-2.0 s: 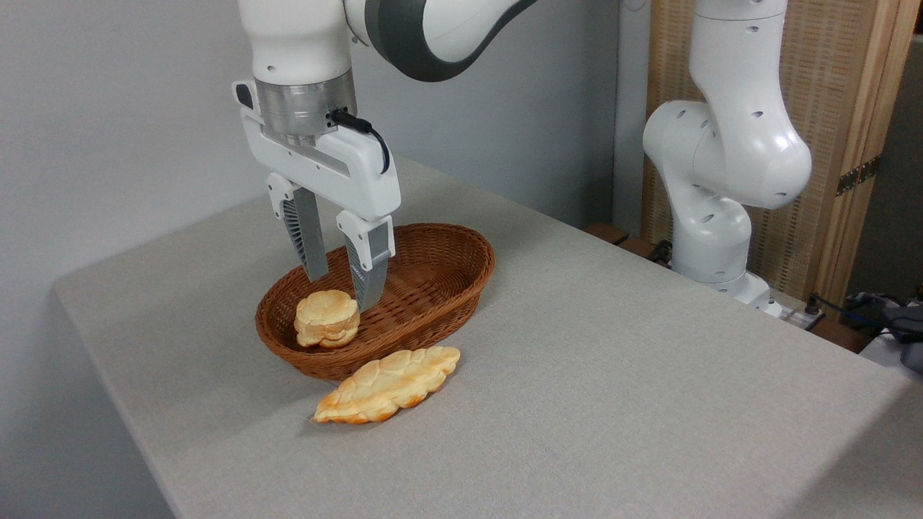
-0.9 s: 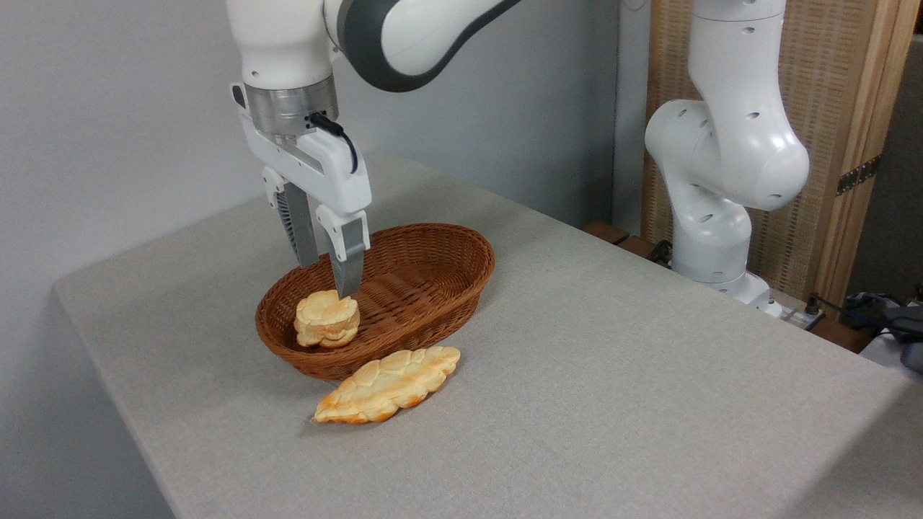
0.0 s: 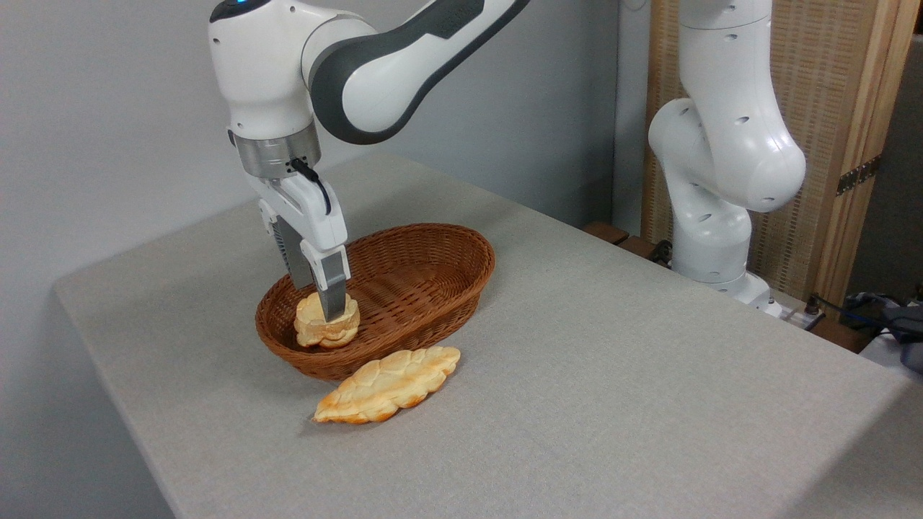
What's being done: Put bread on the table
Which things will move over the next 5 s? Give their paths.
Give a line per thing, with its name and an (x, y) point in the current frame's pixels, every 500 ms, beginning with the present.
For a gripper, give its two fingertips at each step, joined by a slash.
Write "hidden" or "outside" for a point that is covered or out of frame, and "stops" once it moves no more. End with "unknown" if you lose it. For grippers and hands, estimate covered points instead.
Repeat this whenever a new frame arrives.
round knotted bread roll: (327, 319) (327, 318) (326, 317) (325, 316) (322, 311) (321, 294) (331, 295) (356, 324) (372, 340) (376, 347) (376, 347)
robot gripper: (301, 285)/(335, 317) (308, 301)/(339, 333) (310, 306)/(337, 334) (312, 308)/(335, 331) (312, 303)/(328, 319) (311, 286)/(327, 301) (318, 284)/(339, 300) (340, 310)/(368, 329) (353, 327)/(386, 348) (352, 330)/(391, 358) (349, 330)/(397, 362)

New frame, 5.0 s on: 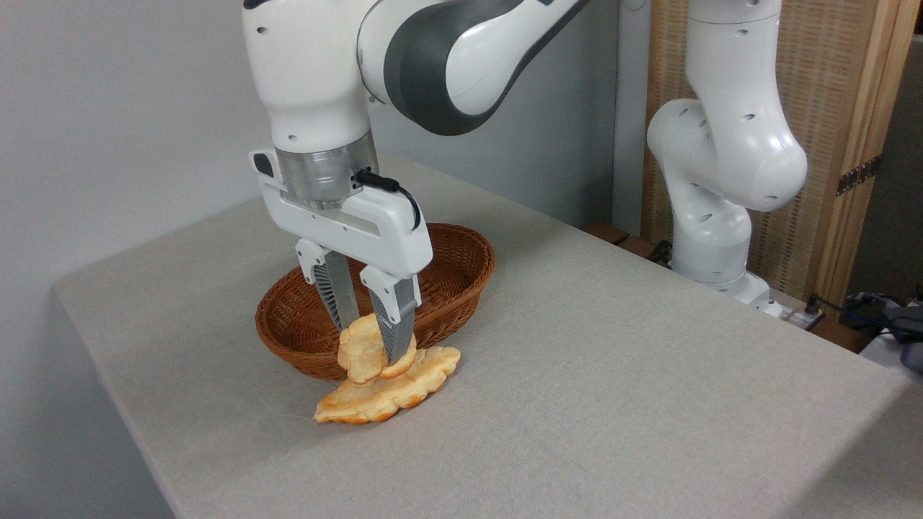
round knotted bread roll: (376, 347) (382, 371) (415, 456) (421, 473) stops

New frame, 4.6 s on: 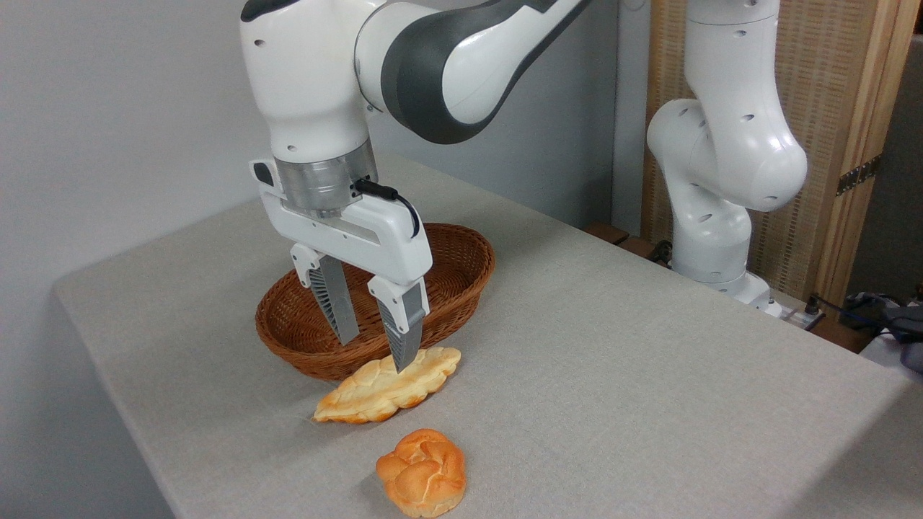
robot gripper: (349, 342)/(404, 371) (349, 342)/(404, 371) (349, 342)/(404, 371) (349, 342)/(404, 371) (341, 333)/(396, 361) (340, 332)/(395, 361) (340, 332)/(391, 362) (337, 328)/(388, 357) (337, 327)/(386, 357) (333, 319)/(380, 349) (327, 308)/(372, 338)

